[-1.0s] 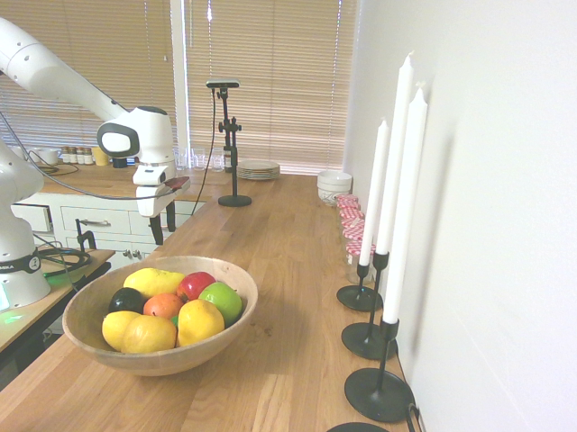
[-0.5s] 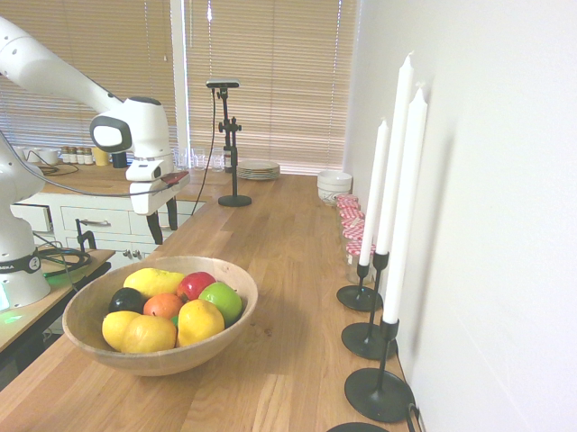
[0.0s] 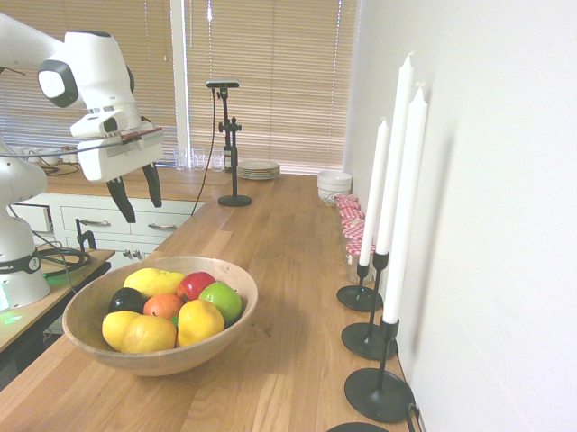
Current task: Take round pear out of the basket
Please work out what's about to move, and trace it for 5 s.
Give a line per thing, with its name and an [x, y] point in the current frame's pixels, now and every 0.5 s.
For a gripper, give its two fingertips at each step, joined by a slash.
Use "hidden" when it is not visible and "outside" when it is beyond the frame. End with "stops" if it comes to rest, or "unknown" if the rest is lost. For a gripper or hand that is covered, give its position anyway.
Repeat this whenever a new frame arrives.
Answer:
round yellow pear: [149, 337] [149, 337] [149, 337] [149, 337] [149, 337] [150, 338] [151, 339] [153, 341] [153, 336] [161, 300] [180, 246]
robot gripper: [132, 222]/[159, 207] [59, 230]/[108, 210] [74, 301]/[125, 268] [111, 324]/[154, 291] [122, 337]/[162, 302] [126, 349]/[168, 312] [138, 355]/[177, 318] [133, 362]/[172, 326] [135, 356]/[171, 321] [144, 320]/[178, 284] [169, 261]/[193, 233]

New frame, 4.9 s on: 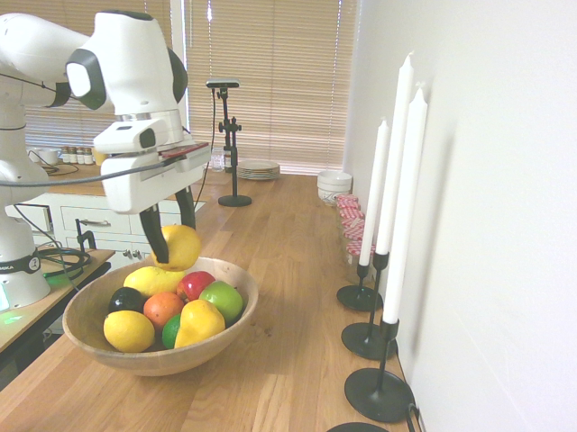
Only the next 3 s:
round yellow pear: [176, 247] [199, 242] [214, 244] [218, 257] [222, 262] stops
robot gripper: [163, 263]/[189, 233] [191, 254]/[208, 232] [209, 254]/[221, 236] [214, 265]/[224, 247] [218, 270]/[227, 253] [220, 273]/[228, 256] [219, 275]/[227, 258]

